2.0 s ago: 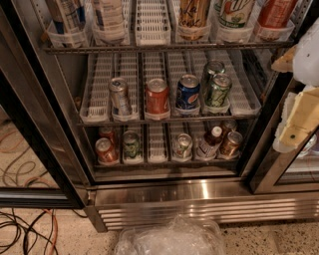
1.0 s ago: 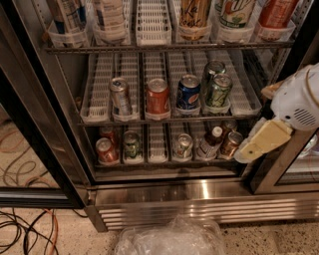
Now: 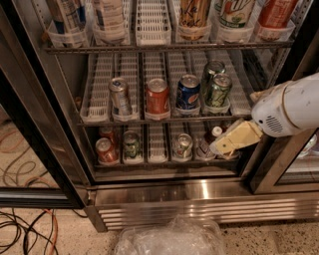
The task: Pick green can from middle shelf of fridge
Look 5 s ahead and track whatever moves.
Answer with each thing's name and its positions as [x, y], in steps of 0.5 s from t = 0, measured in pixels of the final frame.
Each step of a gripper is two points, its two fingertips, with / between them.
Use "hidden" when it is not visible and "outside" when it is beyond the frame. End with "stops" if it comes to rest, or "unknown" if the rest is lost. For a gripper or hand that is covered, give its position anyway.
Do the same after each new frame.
robot gripper: [212, 148]/[251, 96] [204, 140]/[250, 98] [196, 131]/[249, 100] [194, 125]/[249, 98] [191, 118]/[250, 97] [201, 109]/[252, 96] [204, 105]/[250, 96] [203, 104]/[248, 95] [206, 102]/[244, 95] [209, 100]/[242, 95] [208, 98]/[243, 94]

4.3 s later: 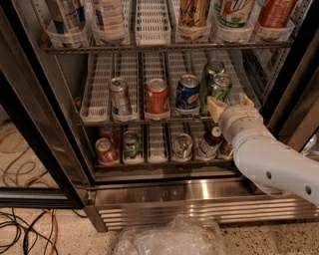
light green soda can: [218, 91] [218, 91] [218, 91] [219, 91] [220, 91] [221, 90] [221, 90] [221, 90] [224, 88] [228, 80] [239, 73]
dark green soda can: [212, 78] [212, 78] [212, 78] [212, 78] [212, 77] [212, 77] [212, 77] [212, 77] [212, 78] [213, 81] [215, 86]
robot gripper: [209, 100]/[241, 95] [208, 99]/[243, 94] [208, 98]/[244, 94] [208, 95]/[246, 91] [208, 92]/[246, 89] [207, 89]/[242, 87] [207, 88]/[237, 87] [208, 89]/[236, 88] [210, 86]/[240, 85] [214, 77]/[245, 76] [223, 67]/[255, 67]

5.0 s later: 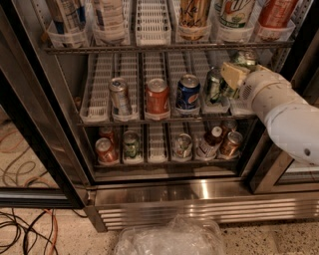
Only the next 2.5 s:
light green soda can: [239, 73] [241, 74] [242, 76] [238, 79] [228, 86] [222, 91]
robot gripper: [223, 67]/[255, 67] [226, 68]/[256, 70] [228, 68]/[257, 72] [226, 70]/[252, 72] [216, 75]/[241, 75] [210, 80]/[236, 78]

